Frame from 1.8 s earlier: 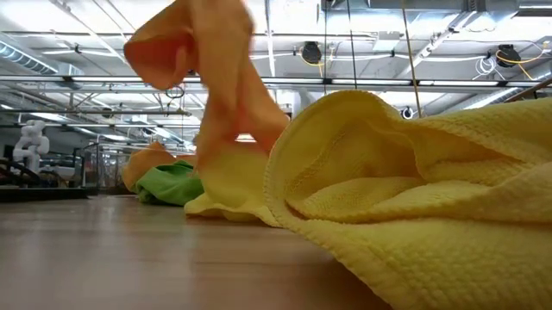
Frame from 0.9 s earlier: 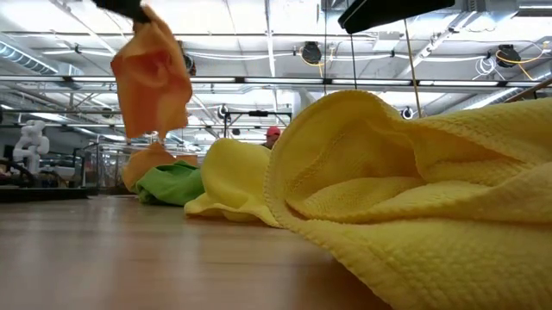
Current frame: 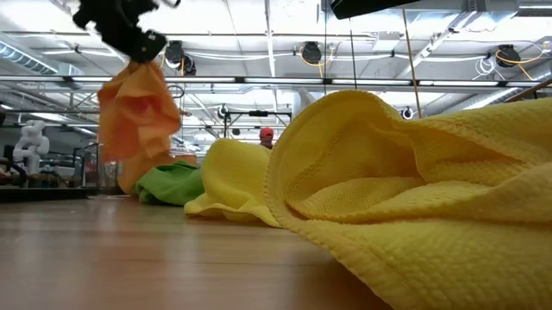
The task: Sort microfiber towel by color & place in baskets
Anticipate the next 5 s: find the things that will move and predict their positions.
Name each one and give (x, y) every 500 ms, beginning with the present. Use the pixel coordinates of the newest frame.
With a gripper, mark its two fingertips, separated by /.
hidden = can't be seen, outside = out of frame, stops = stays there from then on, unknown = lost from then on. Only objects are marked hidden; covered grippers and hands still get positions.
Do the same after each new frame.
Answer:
orange microfiber towel: (138, 112) (150, 100) (143, 136) (147, 148) (148, 160) (148, 162) (148, 162) (148, 162) (148, 162) (148, 156) (148, 167)
robot's left gripper: (141, 58)/(142, 58) (146, 49)/(147, 49) (148, 91)/(148, 92) (147, 114)/(148, 115) (146, 146)/(147, 146) (141, 143)/(148, 146) (130, 114)/(140, 116) (149, 116)/(137, 122) (150, 139)/(143, 145) (156, 105)/(155, 105) (156, 141)/(156, 141)
robot's right gripper: (336, 16)/(334, 12) (335, 17)/(333, 13) (337, 20)/(335, 17) (339, 22)/(335, 18) (298, 47)/(300, 41) (226, 73)/(229, 74) (177, 100)/(191, 102) (164, 122)/(176, 121) (187, 134)/(195, 132) (219, 157)/(220, 154) (277, 107)/(270, 108)

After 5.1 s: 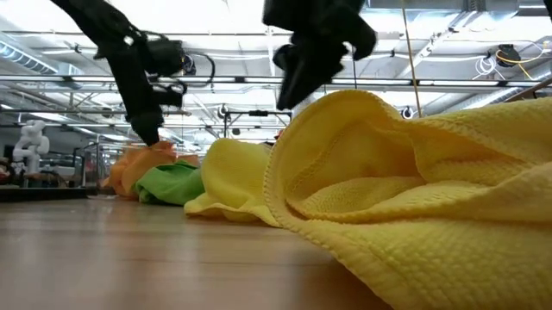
green microfiber towel: (177, 184) (177, 184) (177, 184) (177, 184) (177, 184) (177, 184) (177, 185) (179, 188) (186, 181) (212, 141) (244, 79)
robot's left gripper: (157, 151)/(157, 151) (153, 179)/(154, 180) (147, 148)/(151, 152) (152, 98)/(156, 94) (161, 96)/(156, 85) (181, 142)/(175, 152) (179, 180)/(173, 195) (176, 204)/(175, 205) (194, 186)/(194, 187) (217, 130)/(217, 130) (235, 55)/(236, 54)
robot's right gripper: (289, 106)/(281, 108) (316, 94)/(308, 96) (316, 93)/(308, 95) (323, 136)/(316, 136) (306, 122)/(302, 126) (299, 94)/(294, 100) (301, 92)/(296, 98) (307, 91)/(300, 97) (323, 85)/(310, 89) (276, 47)/(274, 51) (265, 25)/(277, 32)

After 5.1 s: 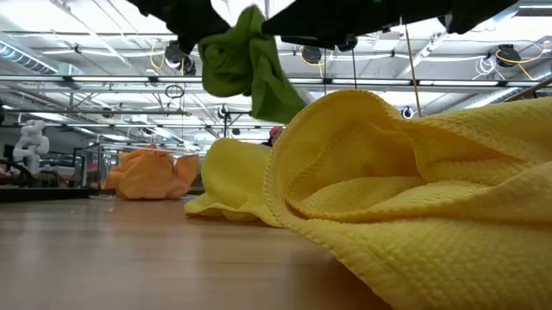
green microfiber towel: (250, 67) (258, 38) (265, 22) (267, 16) (268, 22) (294, 27) (347, 48) (381, 86) hidden hidden hidden
robot's left gripper: (240, 42)/(240, 41) (251, 1)/(251, 0) outside outside outside outside outside (192, 8)/outside (194, 11)/outside (197, 22)/(192, 9) (199, 19)/(194, 6)
robot's right gripper: (265, 29)/(282, 37) outside/(271, 11) outside outside outside outside (341, 19)/(342, 19) (373, 87)/(374, 86) (394, 137)/(395, 136) (398, 166)/(399, 165) (401, 171)/(404, 167)

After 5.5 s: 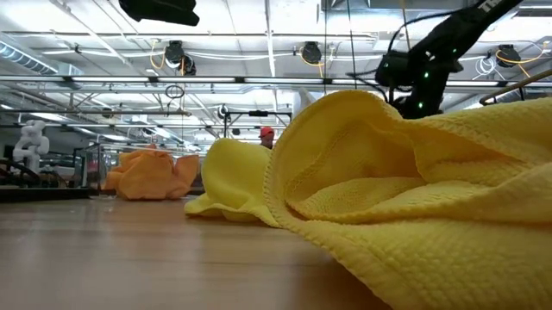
wire basket with wooden handle: (469, 154) (469, 154) (469, 154) (469, 154) (469, 154) (467, 154) (467, 154) (460, 155) (455, 155) stops
robot's right gripper: (404, 163)/(412, 154) (427, 151)/(432, 149) (415, 151)/(421, 151) (417, 164)/(421, 163) (428, 168)/(428, 168) (422, 172)/(425, 171) (421, 145)/(434, 138) (424, 167)/(431, 164) (417, 161)/(418, 161) (420, 169)/(420, 169) (419, 172)/(421, 172)

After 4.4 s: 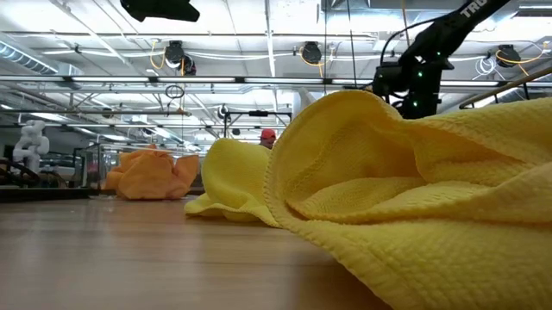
green microfiber towel: hidden hidden hidden hidden hidden hidden hidden (95, 59) (133, 42) (197, 15) (214, 7)
robot's left gripper: (199, 15)/outside (198, 15)/outside (160, 67)/(152, 49) (6, 85)/outside outside outside outside (76, 97)/(75, 96) (174, 18)/(175, 17) outside outside
robot's right gripper: (413, 164)/(414, 164) (421, 176)/(422, 176) (417, 141)/(428, 140) (399, 86)/(406, 95) (390, 71)/(388, 88) (384, 81)/(380, 98) (370, 26)/(362, 51) outside outside outside/(229, 8) outside/(226, 12)

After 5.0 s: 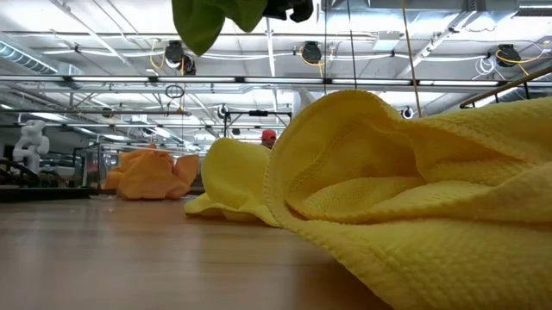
green microfiber towel: (214, 7) (221, 5) (298, 14) (370, 57) (396, 96) hidden hidden hidden hidden hidden hidden
robot's left gripper: outside outside outside outside (220, 14)/(232, 2) (223, 15)/(235, 1) (225, 14)/outside stops
robot's right gripper: outside/(226, 12) (213, 6)/(214, 7) (289, 25)/(289, 24) (375, 66)/(375, 66) (396, 108)/(397, 108) (424, 159)/(424, 158) (434, 171)/(436, 169) (425, 141)/(435, 137) (420, 121)/(426, 120) (413, 116)/(414, 116) (417, 159)/(417, 159)

